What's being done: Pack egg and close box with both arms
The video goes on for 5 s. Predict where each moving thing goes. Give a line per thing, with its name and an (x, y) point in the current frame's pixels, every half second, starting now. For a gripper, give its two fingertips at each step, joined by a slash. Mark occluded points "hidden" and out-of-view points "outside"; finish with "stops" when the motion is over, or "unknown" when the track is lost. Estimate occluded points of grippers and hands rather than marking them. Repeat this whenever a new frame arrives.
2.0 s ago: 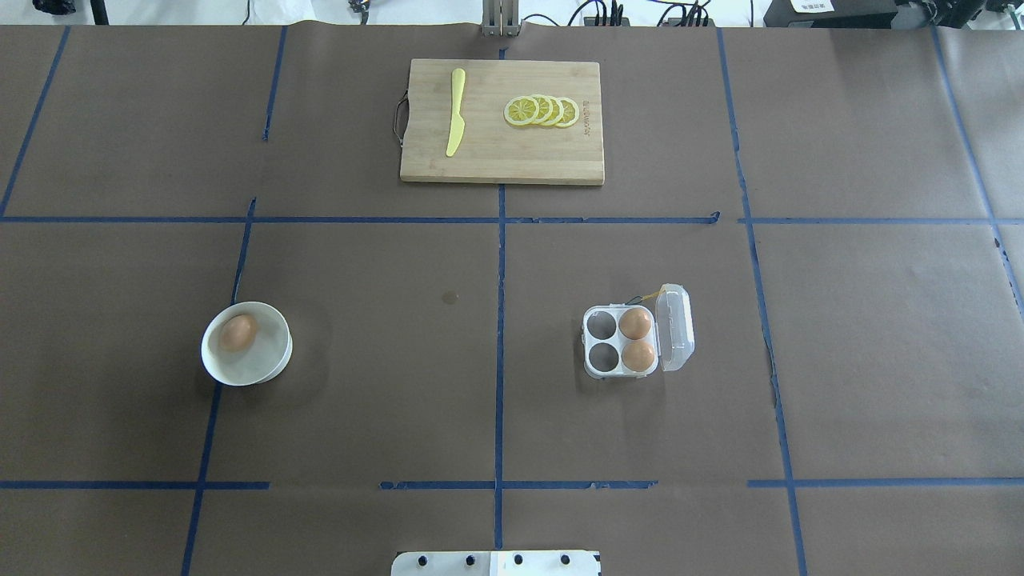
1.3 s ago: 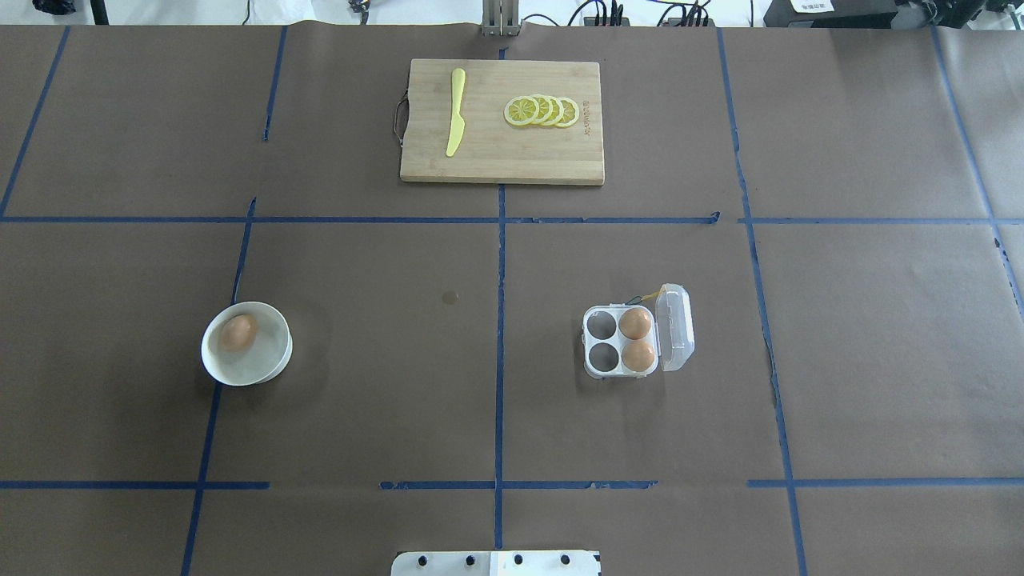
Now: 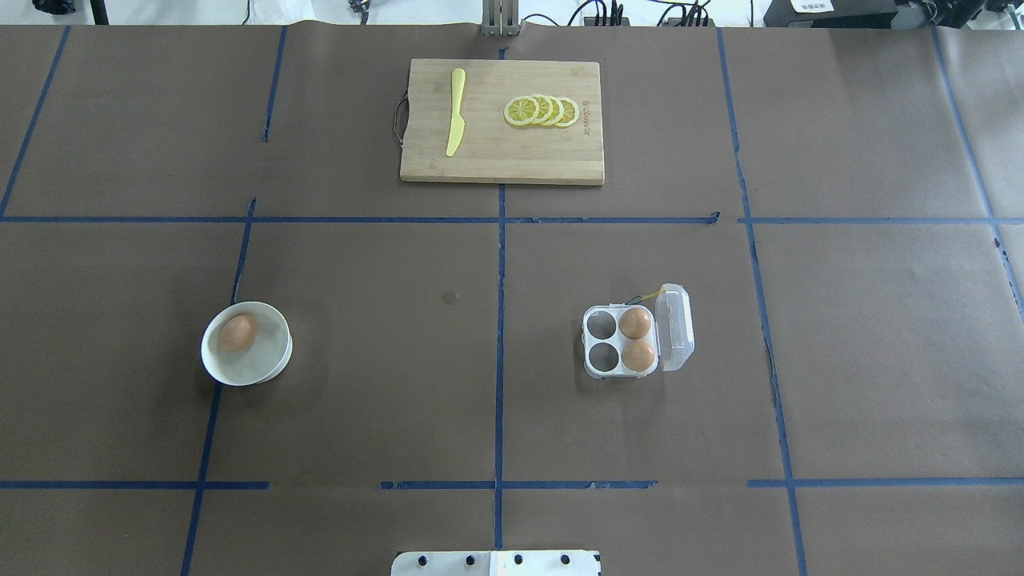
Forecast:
brown egg: (238, 331) (238, 331) (238, 331) (238, 331) (238, 332) (247, 328) (254, 330) (258, 336) (262, 341) (262, 341) (264, 327)
robot's left gripper: outside (68, 117)/(105, 156) (194, 198)/(228, 237) (230, 274)/(257, 294) (223, 311)/(248, 327) (230, 326)/(254, 342) (233, 333)/(257, 349) (243, 331)/(271, 350) (248, 337)/(275, 355) (250, 339)/(275, 357) (261, 329)/(282, 344)

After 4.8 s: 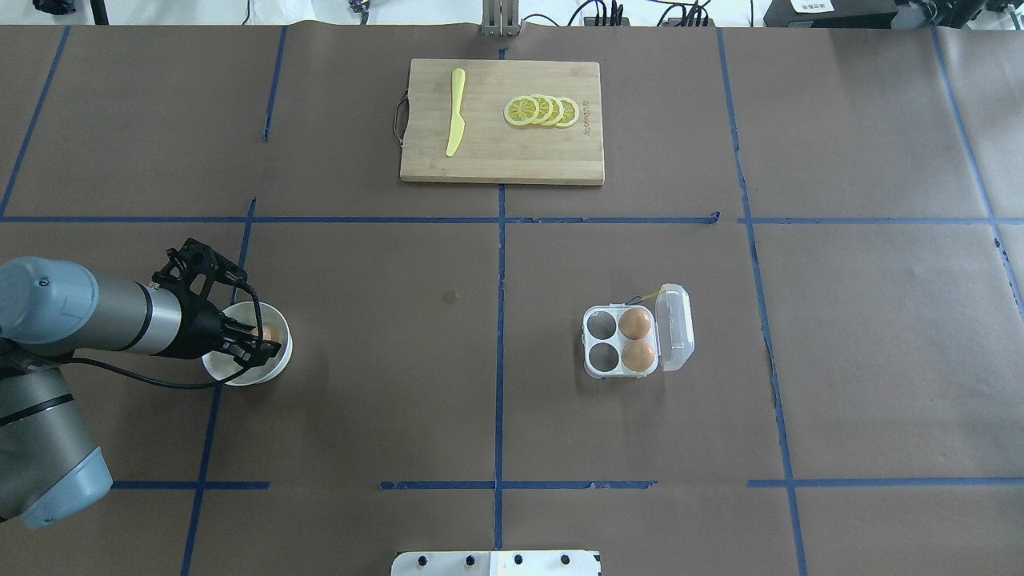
brown egg: (262, 339) (267, 311) (254, 240) (342, 204) (470, 253) (548, 296) (606, 333) (613, 342) (606, 352) stops
robot's left gripper: (255, 334)/(277, 350) (263, 312)/(283, 329) (251, 233)/(267, 259) (335, 185)/(347, 217) (474, 232)/(484, 264) (559, 295)/(572, 325) (601, 320)/(616, 349) (610, 326)/(625, 355) (605, 319)/(626, 361) (595, 299)/(625, 356) (552, 257)/(583, 314)

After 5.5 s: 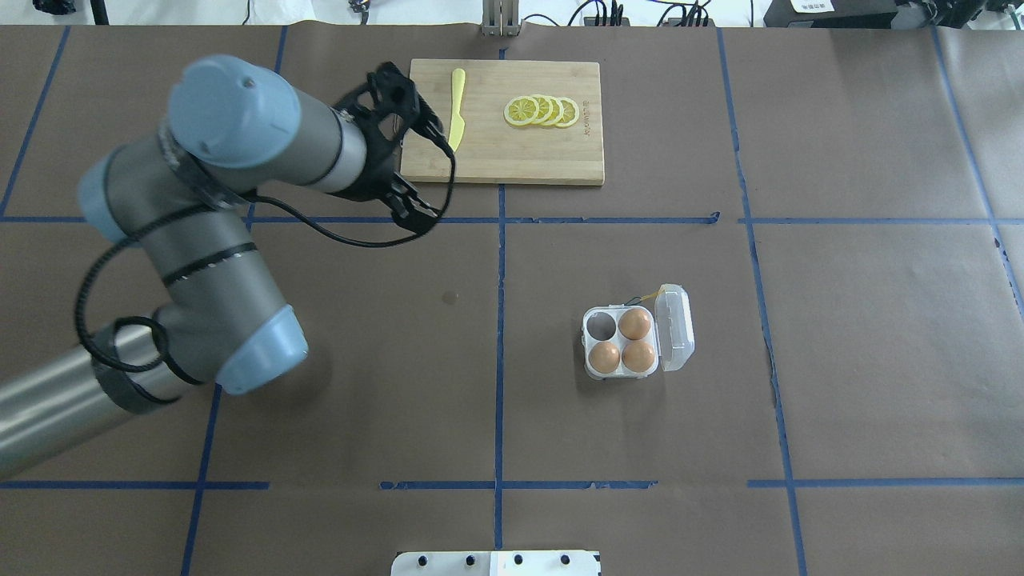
robot's left gripper: (391, 161)/(430, 212) (145, 71)/(203, 110) outside outside outside outside outside stops
robot's right gripper: outside outside outside outside outside (1000, 246)/outside (823, 284)/(828, 285) (662, 311)/(662, 311) (645, 314)/(645, 314) (713, 286)/(713, 286) (907, 257)/(909, 256)

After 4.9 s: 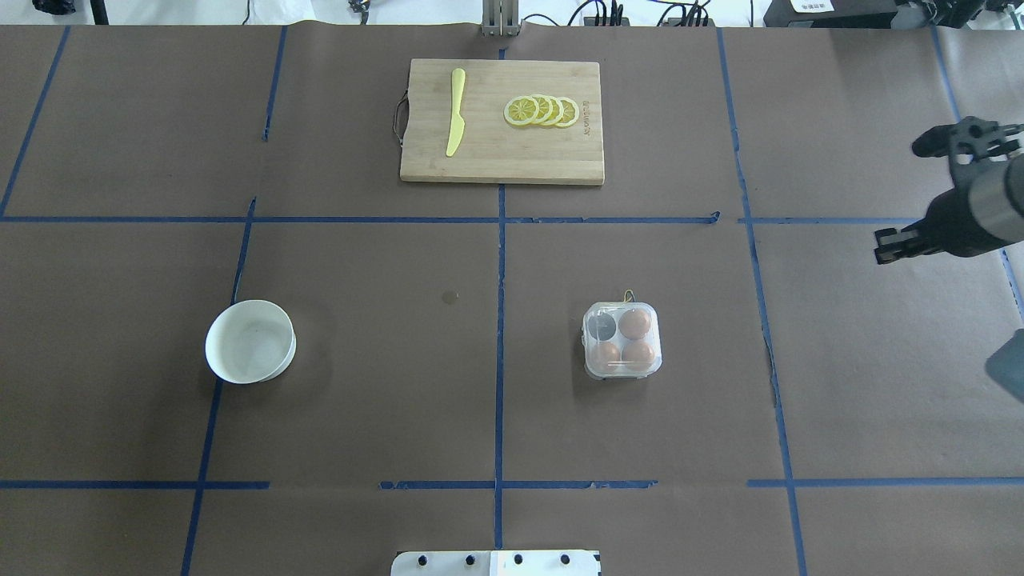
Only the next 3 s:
robot's right gripper: (875, 260)/(876, 260) outside outside outside outside stops

